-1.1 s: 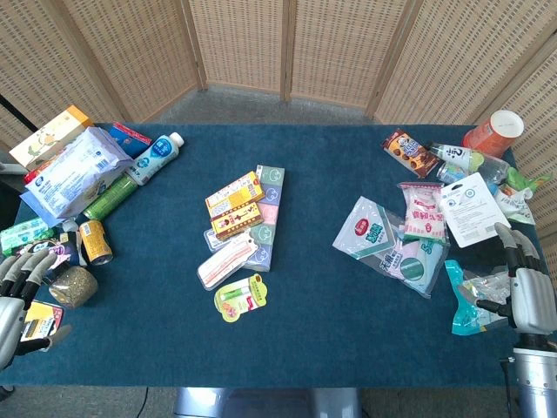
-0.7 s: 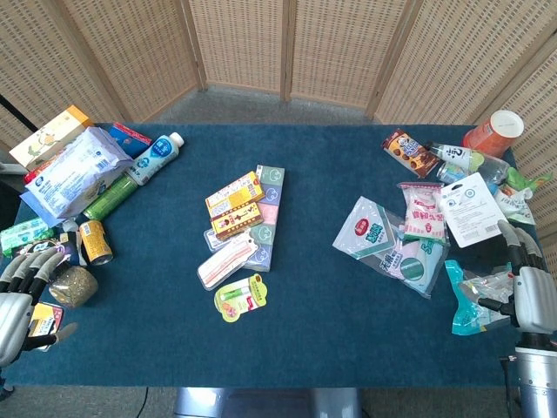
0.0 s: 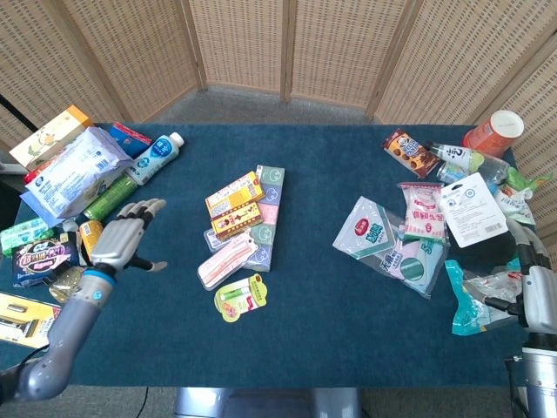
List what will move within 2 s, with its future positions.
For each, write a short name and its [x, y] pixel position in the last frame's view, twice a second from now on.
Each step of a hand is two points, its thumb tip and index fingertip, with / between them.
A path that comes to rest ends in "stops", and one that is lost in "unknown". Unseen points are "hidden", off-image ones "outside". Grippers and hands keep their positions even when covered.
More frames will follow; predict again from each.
yellow box with brown edges: [237, 220] [237, 220] [237, 220] [236, 218] [228, 200]
left hand: [165, 265]/[164, 202] [215, 251]/[216, 193] [231, 246]/[231, 192] [223, 242]/[226, 202] [213, 225]/[216, 189]

